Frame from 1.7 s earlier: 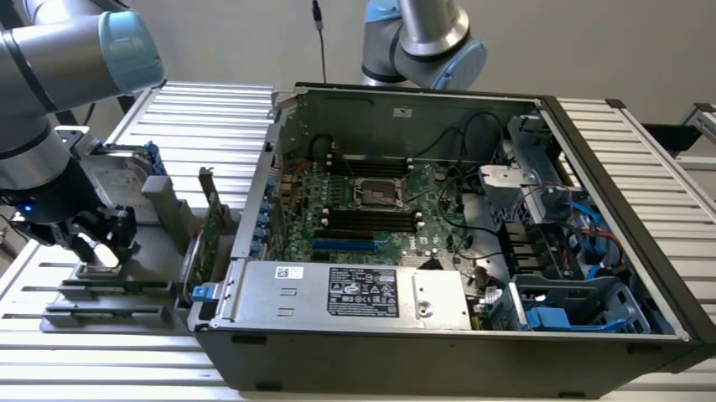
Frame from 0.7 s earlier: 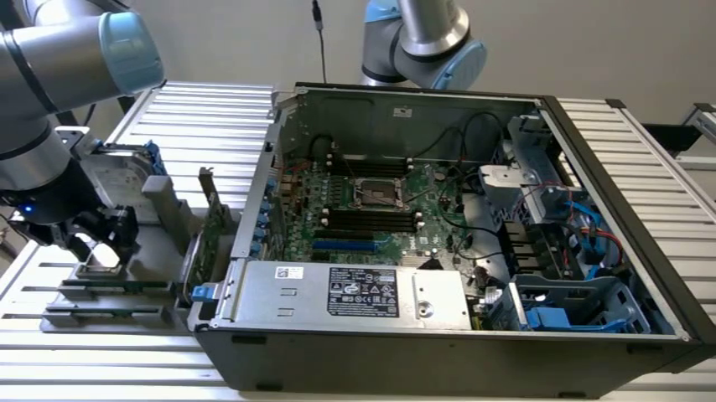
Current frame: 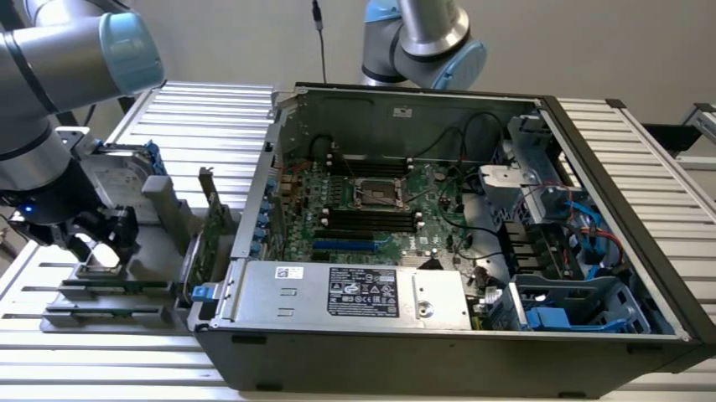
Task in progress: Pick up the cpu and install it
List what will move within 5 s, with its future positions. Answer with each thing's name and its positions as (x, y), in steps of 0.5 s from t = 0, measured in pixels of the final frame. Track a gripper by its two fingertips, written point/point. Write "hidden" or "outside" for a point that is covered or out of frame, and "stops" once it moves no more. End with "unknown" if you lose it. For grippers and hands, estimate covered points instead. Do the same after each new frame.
square silver CPU: (102, 260) (102, 260) (102, 260) (102, 260) (102, 260) (101, 258) (97, 253) (92, 245) (85, 235) (77, 225) (69, 216)
gripper: (127, 260)/(89, 260) (127, 260)/(90, 260) (125, 261)/(93, 261) (125, 261)/(93, 261) (125, 261)/(93, 261) (123, 259)/(91, 259) (121, 256)/(88, 255) (116, 249)/(82, 249) (109, 240)/(75, 240) (102, 229)/(66, 229) (96, 218)/(58, 217)

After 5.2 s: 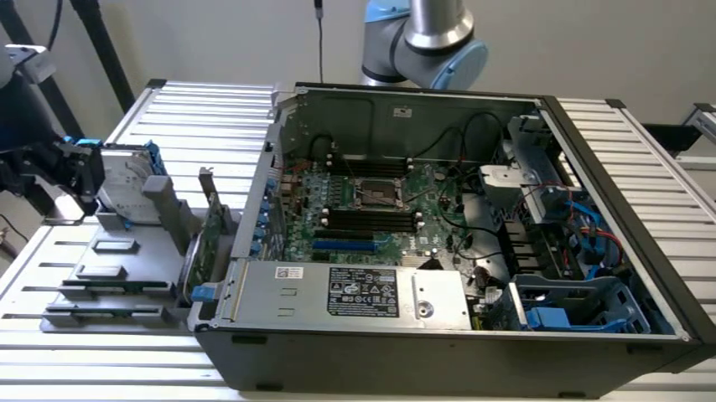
square silver CPU: (66, 211) (59, 199) (62, 184) (71, 172) (90, 165) (109, 158) (128, 154) (150, 151) (171, 149) (192, 148) (214, 145)
gripper: (93, 213)/(55, 213) (88, 201)/(49, 200) (91, 186)/(50, 185) (98, 172)/(56, 171) (115, 165)/(73, 164) (135, 161)/(93, 160) (156, 158)/(114, 157) (176, 155)/(134, 154) (196, 153)/(155, 151) (217, 150)/(176, 149) (238, 148)/(196, 147)

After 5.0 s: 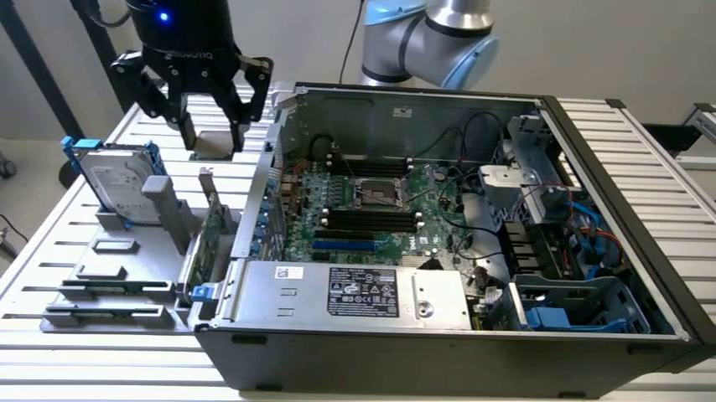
square silver CPU: (214, 145) (235, 144) (255, 142) (275, 138) (288, 130) (299, 124) (309, 117) (319, 114) (330, 112) (345, 114) (358, 119)
gripper: (238, 148)/(196, 147) (258, 147)/(217, 145) (279, 146)/(238, 144) (297, 142)/(257, 141) (309, 136)/(271, 134) (319, 128)/(282, 127) (327, 122)/(292, 121) (336, 118)/(302, 116) (346, 116)/(314, 115) (360, 118)/(329, 117) (376, 123)/(345, 122)

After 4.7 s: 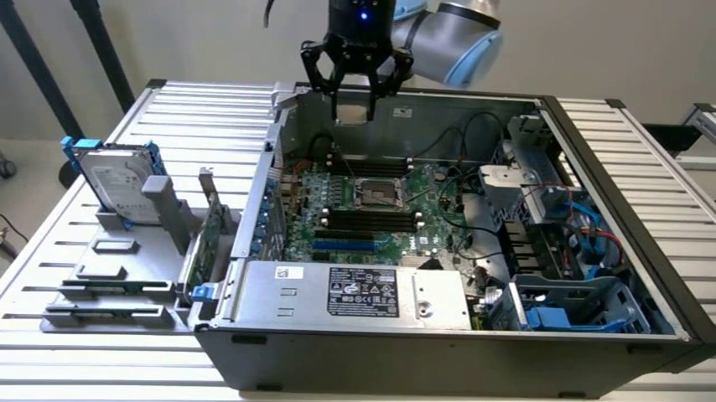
square silver CPU: (351, 115) (362, 122) (372, 128) (383, 135) (387, 140) (387, 145) (386, 150) (386, 154) stops
gripper: (366, 120)/(336, 118) (382, 125)/(351, 124) (396, 131)/(366, 130) (401, 138)/(371, 137) (402, 146)/(372, 145) (401, 151)/(372, 150) (400, 156)/(371, 155) stops

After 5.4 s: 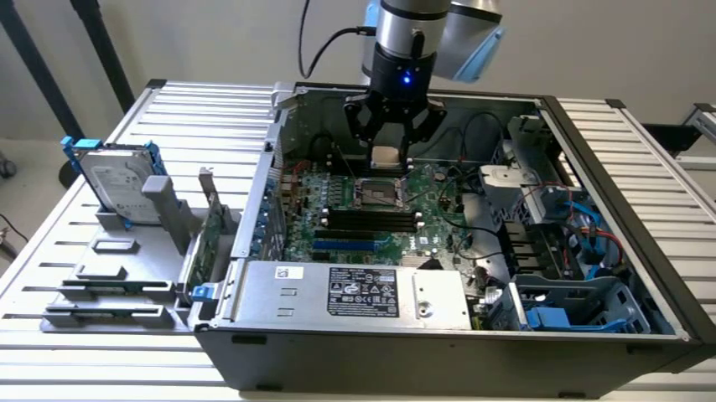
square silver CPU: (385, 157) (385, 158) (385, 160) (385, 161) (384, 163) (384, 164) (384, 166) (384, 168) (383, 171) stops
gripper: (399, 162)/(371, 160) (399, 163)/(371, 160) (400, 165)/(371, 161) (399, 167)/(372, 161) (399, 170)/(372, 162) (399, 172)/(373, 163) (398, 175)/(373, 164) (398, 178)/(374, 166) (397, 180)/(375, 167) (397, 183)/(376, 169) (396, 186)/(377, 171)

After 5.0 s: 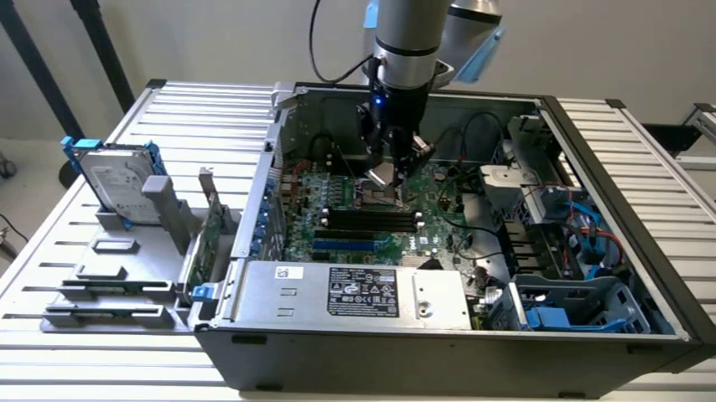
gripper: (396, 186)/(377, 171) (395, 189)/(378, 173) (394, 192)/(379, 175) (393, 194)/(380, 176) (392, 195)/(382, 176) (391, 195)/(383, 177) (390, 196)/(384, 177) (389, 198)/(385, 179) (386, 198)/(383, 179) stops

